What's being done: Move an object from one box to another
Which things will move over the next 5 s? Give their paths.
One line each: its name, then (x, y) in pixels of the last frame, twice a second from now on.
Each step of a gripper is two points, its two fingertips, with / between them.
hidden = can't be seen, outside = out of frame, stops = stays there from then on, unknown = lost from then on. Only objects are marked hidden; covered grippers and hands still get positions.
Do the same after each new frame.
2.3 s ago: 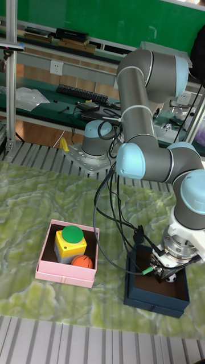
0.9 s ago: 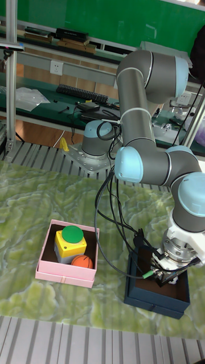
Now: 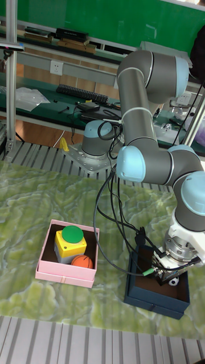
small black and white soccer ball: (173, 280) (175, 278) (175, 274) (173, 270) (170, 265) (162, 261) (154, 257) (145, 254) (121, 252) (98, 249) (84, 247)
robot gripper: (168, 281)/(178, 276) (169, 279)/(179, 274) (169, 275)/(179, 270) (167, 271)/(179, 266) (163, 266)/(175, 262) (155, 262)/(168, 259) (147, 257)/(161, 256) (138, 254)/(152, 253) (114, 251)/(128, 250) (91, 249)/(105, 246) (77, 248)/(91, 245)

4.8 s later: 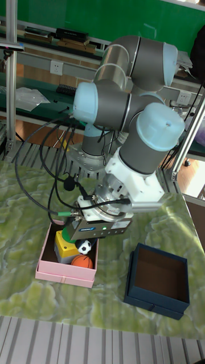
small black and white soccer ball: (84, 247) (83, 249) (81, 251) (74, 251) (64, 249) (56, 247) (55, 249) (53, 255) (52, 262) (51, 266) (51, 266)
robot gripper: (77, 247)/(91, 244) (76, 249)/(90, 246) (74, 251)/(88, 249) (67, 251)/(81, 248) (57, 249)/(71, 246) (49, 248)/(63, 244) (48, 250)/(62, 245) (52, 248)/(68, 244) (56, 247)/(74, 242) (65, 249)/(82, 245) (94, 264)/(106, 262)

